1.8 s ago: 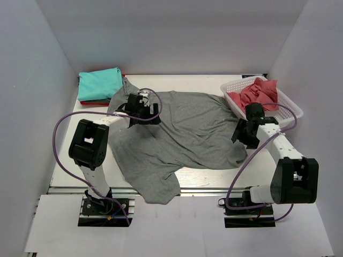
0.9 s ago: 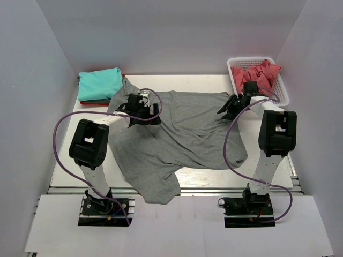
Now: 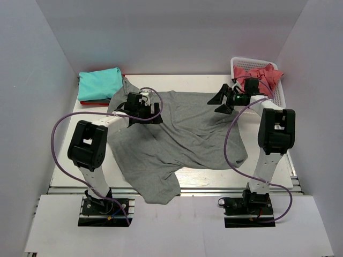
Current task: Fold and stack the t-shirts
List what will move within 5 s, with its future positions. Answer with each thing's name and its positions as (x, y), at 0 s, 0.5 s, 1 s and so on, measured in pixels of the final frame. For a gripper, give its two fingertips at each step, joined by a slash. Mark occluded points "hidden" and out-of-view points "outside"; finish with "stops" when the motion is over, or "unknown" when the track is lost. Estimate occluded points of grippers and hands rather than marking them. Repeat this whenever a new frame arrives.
robot's left gripper: (149, 120)/(162, 121) (147, 118)/(161, 119) (146, 117)/(160, 117) (146, 116)/(160, 117) (146, 117)/(160, 118) (147, 121)/(161, 122) (147, 121)/(161, 122) (144, 127)/(158, 127) (143, 125)/(157, 125) (148, 150)/(162, 152) (149, 186)/(161, 191)
robot's right gripper: (208, 103)/(214, 110) (207, 106)/(212, 112) (211, 109)/(223, 114) (207, 98)/(218, 102) (227, 135)/(241, 142) (243, 164)/(253, 170) (242, 162)/(242, 162) (249, 174)/(250, 175) (242, 158)/(248, 163) (242, 163)/(248, 168) (240, 163)/(246, 168)

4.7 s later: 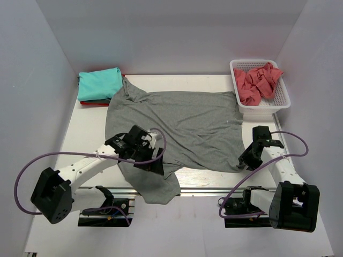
gray t-shirt: (170, 136) (170, 136) (170, 136) (170, 133) (171, 128) (171, 122) (171, 119) (170, 116) stops
robot's left gripper: (150, 170)/(163, 173) (148, 194)/(160, 200) (151, 201)/(153, 203) (160, 179)/(160, 179) (156, 155)/(156, 155) (143, 130)/(143, 130) (138, 115)/(138, 115) (137, 102)/(137, 102) (131, 91)/(145, 90) (127, 116)/(142, 115) (129, 129)/(139, 129)
robot's right gripper: (241, 163)/(247, 168) (241, 162)/(247, 167) (239, 166)/(244, 169) (238, 165)/(238, 165) (239, 152)/(239, 152) (239, 139)/(239, 139) (235, 125)/(235, 125) (232, 116)/(232, 116) (223, 107)/(230, 111) (212, 110)/(226, 116) (218, 119)/(232, 125)

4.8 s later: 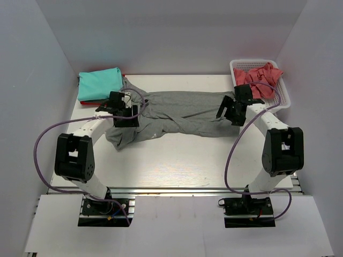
robot's left gripper: (127, 126)/(139, 125) (134, 133)/(134, 133) (129, 116)/(129, 116) (112, 113)/(126, 115) (122, 125)/(135, 125) (123, 132)/(130, 132) (123, 133)/(133, 134) (127, 133)/(127, 133) (112, 123)/(117, 123) (94, 113)/(108, 114) (113, 126)/(127, 125)
robot's right gripper: (218, 117)/(232, 123) (217, 121)/(230, 128) (217, 124)/(230, 131) (219, 124)/(231, 130) stops

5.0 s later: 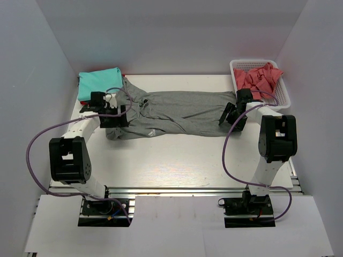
gray t-shirt: (170, 112) (170, 112) (170, 112) (170, 113) (170, 114) (170, 114) (171, 122) (173, 128) (174, 133) stops
robot's left gripper: (113, 126)/(127, 125) (119, 134)/(119, 134) (105, 127)/(105, 127) (96, 145)/(105, 144) (100, 113)/(118, 109) (130, 130)/(142, 127) (121, 144)/(135, 138) (113, 146)/(128, 139) (127, 134)/(143, 135) (129, 134)/(131, 135) (129, 129)/(129, 129)
robot's right gripper: (220, 124)/(232, 130) (220, 124)/(232, 130) (220, 124)/(232, 130) (221, 125)/(232, 131) (227, 117)/(240, 122) (217, 122)/(229, 127) (223, 133)/(236, 139) (227, 140)/(242, 147) (224, 122)/(239, 128) stops

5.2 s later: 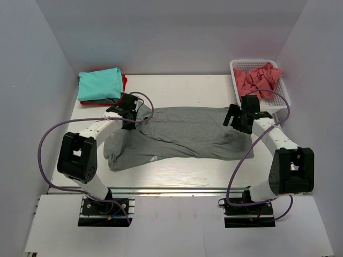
robot's left gripper: (127, 127)/(127, 127) (111, 125)/(128, 127) (96, 125)/(112, 116) (106, 146)/(119, 134) (108, 147)/(121, 136) (114, 139)/(128, 130) (131, 137)/(143, 134) (132, 144)/(144, 140) (131, 143)/(144, 140) (126, 148)/(139, 143) (118, 151)/(132, 143)
robot's right gripper: (225, 125)/(241, 130) (220, 122)/(236, 125) (154, 120)/(167, 116) (136, 129)/(148, 126) (143, 126)/(144, 126) (148, 121)/(148, 121) (154, 115)/(154, 115) (165, 110)/(168, 108) (158, 115)/(169, 108) (168, 137)/(181, 132) (204, 138)/(219, 139)

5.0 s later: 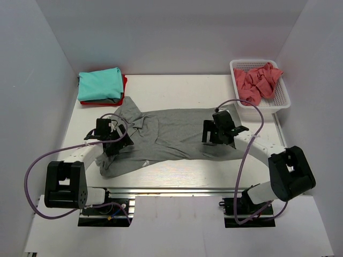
gray t-shirt: (169, 137) (167, 140) (167, 143) stops
robot's left gripper: (118, 151)/(132, 143) (114, 155)/(128, 146) (116, 141)/(129, 132) (121, 108)/(133, 103) (123, 104)/(130, 102) (129, 104)/(129, 104) (134, 98)/(134, 98) (135, 99)/(135, 99) (131, 98)/(131, 98) (130, 100)/(130, 100) (128, 108)/(128, 108)
robot's right gripper: (204, 138)/(219, 139) (222, 141)/(234, 151) (222, 137)/(236, 145) (221, 119)/(236, 125) (222, 118)/(237, 124) (224, 106)/(237, 113) (222, 110)/(233, 115) (223, 113)/(230, 116) (229, 117)/(229, 117) (231, 116)/(231, 116) (233, 122)/(233, 122)

